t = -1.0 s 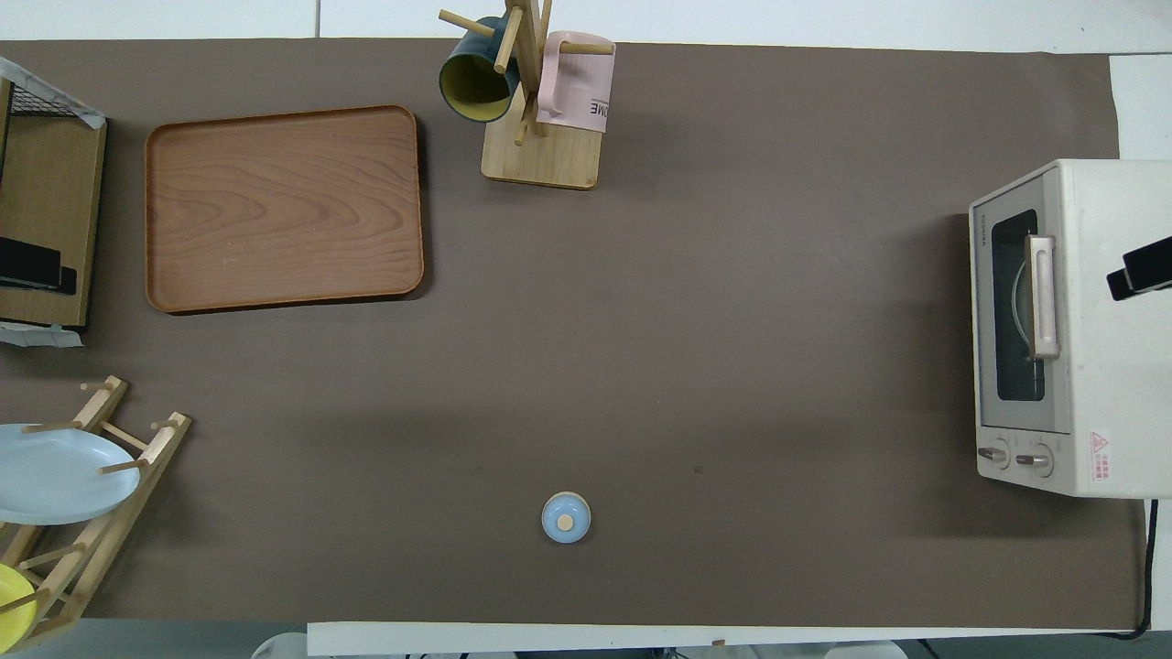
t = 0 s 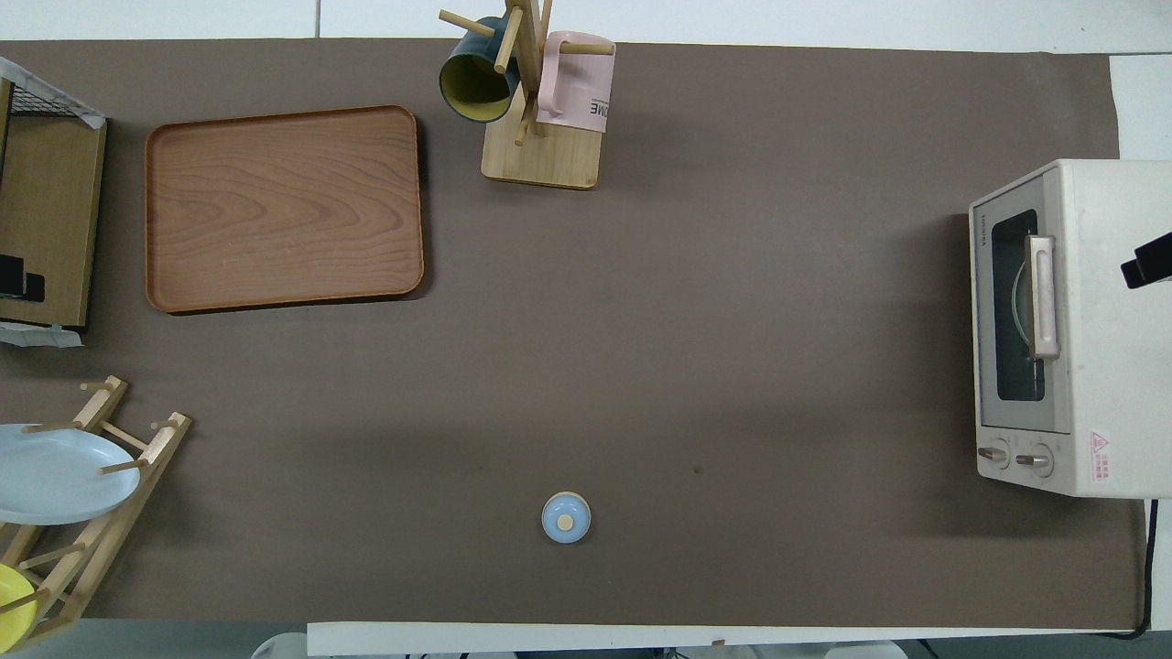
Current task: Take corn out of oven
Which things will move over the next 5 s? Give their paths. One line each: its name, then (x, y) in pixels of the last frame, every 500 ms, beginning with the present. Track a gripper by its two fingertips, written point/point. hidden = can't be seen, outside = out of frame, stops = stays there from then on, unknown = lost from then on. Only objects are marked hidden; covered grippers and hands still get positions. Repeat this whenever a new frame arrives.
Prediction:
toaster oven door with glass window: (1018, 300) (1018, 300) (1018, 300) (1016, 300) (990, 300) (942, 307) (917, 315) stops
robot's right gripper: outside/(1134, 273) (1075, 275)/(1074, 275) (1048, 286)/(1047, 286) (1052, 291)/(1051, 291) (993, 288)/(992, 289) (870, 278)/(869, 278) (849, 269)/(845, 270) (959, 266)/(914, 272) (965, 280)/(923, 284) (932, 296)/(923, 297) (824, 293)/(822, 294)

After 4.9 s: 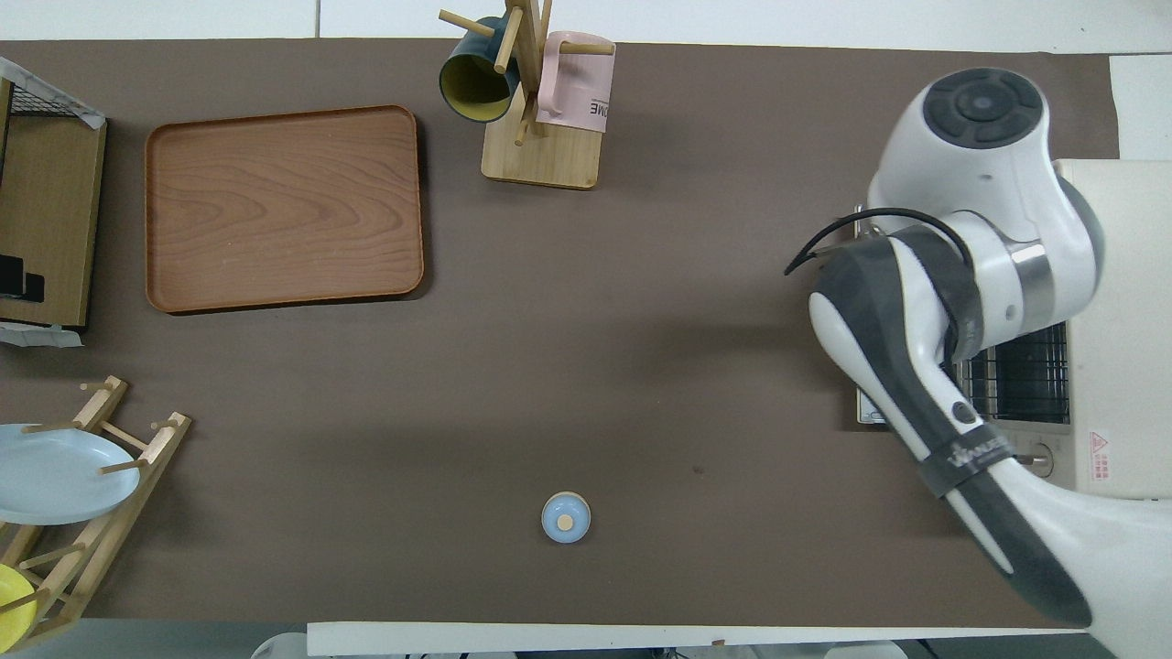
toaster oven door with glass window: (917, 315) (917, 315) (917, 315) (917, 315) (917, 315) (917, 315) (917, 315) (917, 313) (976, 305) (1013, 300) (1018, 300)
yellow corn cob: hidden hidden (561, 359) (516, 366) (511, 366) (511, 366) (511, 363) (397, 285) (336, 229) (307, 201) (306, 201)
robot's left gripper: (14, 285)/outside (17, 292)/outside (32, 309)/outside (53, 311)/outside (288, 301)/(207, 332) (504, 332)/(448, 370) (524, 350)/(493, 371) (414, 271)/(375, 282) (318, 198)/(279, 198) (294, 190)/(219, 191) (45, 296)/outside
robot's right gripper: (866, 291)/(863, 292) (595, 338)/(593, 338) (453, 366)/(451, 366) (470, 337)/(430, 331) (729, 255)/(692, 254) (803, 315)/(803, 315) (833, 317)/(832, 317) (852, 312)/(851, 312) (904, 294)/(902, 295) (1034, 287)/(1020, 292) (1089, 263)/(1017, 278)

